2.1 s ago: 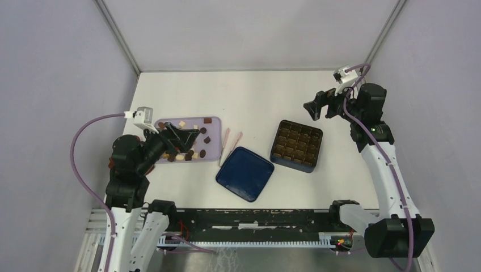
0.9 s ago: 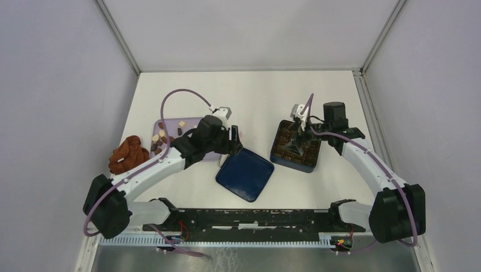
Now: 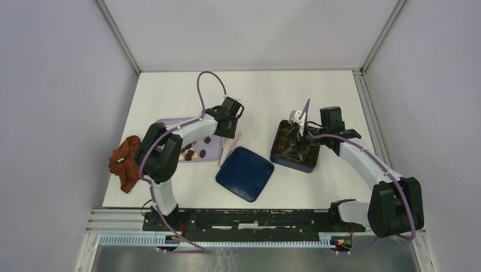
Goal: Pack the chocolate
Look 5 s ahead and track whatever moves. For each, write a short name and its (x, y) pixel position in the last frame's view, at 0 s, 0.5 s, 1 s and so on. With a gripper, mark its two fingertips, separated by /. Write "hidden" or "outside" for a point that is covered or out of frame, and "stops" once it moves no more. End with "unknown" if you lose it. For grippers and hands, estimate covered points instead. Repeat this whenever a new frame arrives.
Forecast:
pink-tipped tongs: (229, 147) (229, 147) (231, 142) (237, 150) (237, 149) (234, 147) (236, 148) (242, 150) (255, 146) (266, 141) (268, 140)
robot's left gripper: (224, 134)/(231, 136) (226, 138)/(228, 138) (229, 132)/(229, 132) (237, 135)/(237, 135) (233, 133)/(233, 133) (233, 132)/(233, 132) (236, 134)/(236, 134) (237, 135)/(238, 136) (224, 134)/(231, 140) (226, 140)/(232, 146) (230, 142)/(233, 151)
robot's right gripper: (282, 154)/(286, 137) (282, 154)/(285, 137) (282, 156)/(285, 139) (278, 168)/(275, 149) (256, 160)/(251, 141) (242, 158)/(238, 146) (237, 151)/(235, 145) (237, 148)/(237, 148) (255, 142)/(255, 142) (265, 137)/(265, 137) (266, 136)/(266, 136)

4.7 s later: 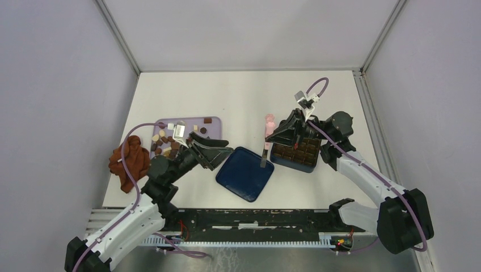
robot's left gripper: (228, 141)/(233, 148) (230, 141)/(232, 152) (234, 145)/(238, 156) (248, 149)/(254, 159) (261, 143)/(267, 153) (270, 142)/(273, 151) (271, 146)/(274, 154) (271, 149)/(274, 156) (272, 149)/(275, 156) (274, 143)/(276, 151) (274, 143)/(277, 151)

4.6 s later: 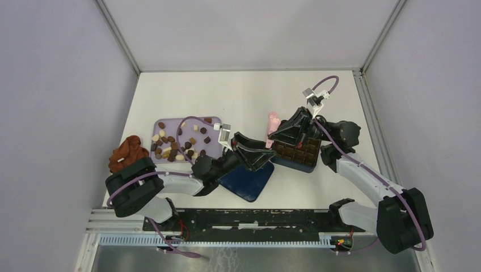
pink-tipped tongs: (268, 139) (268, 139) (268, 139) (268, 139) (269, 139) (265, 138) (242, 139) (218, 140) (203, 144) (200, 142) (200, 140)
robot's left gripper: (274, 143)/(276, 151) (274, 143)/(277, 151) (275, 144)/(277, 150) (274, 143)/(277, 149) (273, 144)/(275, 148) (270, 143)/(272, 147) (252, 139)/(256, 140) (217, 134)/(224, 133) (199, 153)/(207, 152) (197, 152)/(205, 152) (196, 149)/(204, 150)
robot's right gripper: (268, 134)/(268, 134) (268, 134)/(268, 134) (268, 134)/(268, 134) (268, 134)/(268, 134) (268, 136)/(267, 132) (269, 141)/(268, 132) (276, 133)/(277, 118) (280, 141)/(283, 128) (281, 144)/(283, 131) stops

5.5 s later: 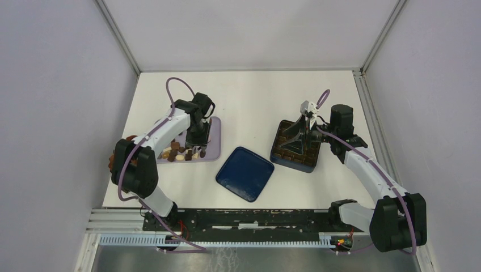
pink-tipped tongs: (200, 140) (201, 140) (201, 140) (202, 140) (204, 140) (227, 138) (256, 136) (279, 135) (280, 135) (278, 134) (252, 142)
dark chocolate piece: (207, 140) hidden hidden hidden (211, 129) (234, 128) (262, 127) (285, 126) stops
robot's left gripper: (196, 150)/(203, 151) (197, 150)/(205, 150) (197, 150)/(205, 151) (199, 151)/(204, 151) (201, 146)/(205, 147) (241, 150)/(245, 151) (273, 142)/(277, 143) (276, 141)/(280, 142) (275, 142)/(281, 143) (276, 140)/(281, 141) (251, 147)/(256, 148)
robot's right gripper: (280, 145)/(282, 133) (280, 146)/(282, 133) (280, 146)/(282, 134) (280, 146)/(282, 134) (280, 148)/(283, 135) (294, 131)/(303, 120) (304, 123)/(318, 115) (304, 123)/(318, 115) (303, 123)/(317, 116) (303, 123)/(316, 116) (296, 128)/(307, 118)

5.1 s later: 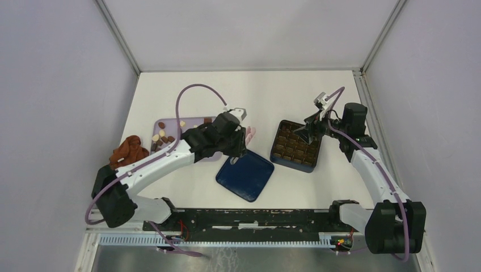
pink-tipped tongs: (243, 145) (200, 136) (195, 140) (195, 140) (195, 140) (195, 139) (195, 138) (196, 136) (197, 135) (197, 135) (203, 136)
robot's left gripper: (240, 150)/(246, 151) (204, 144)/(210, 144) (195, 146)/(201, 146) (195, 148)/(201, 148) (194, 148)/(200, 148) (194, 152)/(200, 151) (195, 149)/(201, 148) (196, 146)/(202, 145) (197, 143)/(204, 143) (199, 142)/(202, 142) (202, 143)/(204, 143)
robot's right gripper: (294, 131)/(304, 120) (292, 135)/(300, 123) (292, 137)/(300, 125) stops

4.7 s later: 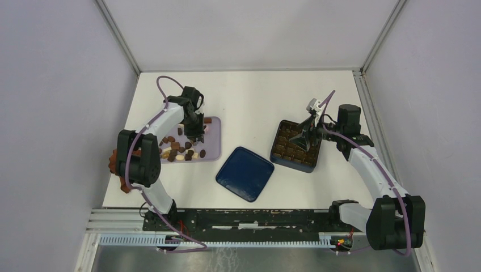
pink-tipped tongs: (198, 135) (208, 137) (246, 142) (283, 136) (285, 137) (286, 137) (288, 136) (289, 135) (288, 135) (280, 133) (231, 128)
dark chocolate piece: (204, 128) (215, 124) (256, 129) (292, 124) (293, 127) stops
robot's left gripper: (200, 142)/(203, 142) (210, 145)/(212, 144) (247, 152)/(249, 153) (281, 142)/(283, 143) (286, 142)/(288, 143) (283, 144)/(288, 145) (285, 143)/(290, 144) (286, 141)/(292, 142) (284, 140)/(291, 142) (279, 139)/(285, 141) (230, 131)/(236, 131)
robot's right gripper: (289, 140)/(296, 127) (296, 134)/(307, 122) (307, 132)/(315, 126) (314, 126)/(325, 119) (314, 125)/(325, 117) (313, 125)/(324, 117) (313, 125)/(324, 118) (312, 125)/(323, 118) (312, 125)/(323, 118) (311, 125)/(322, 118) (309, 127)/(318, 119)

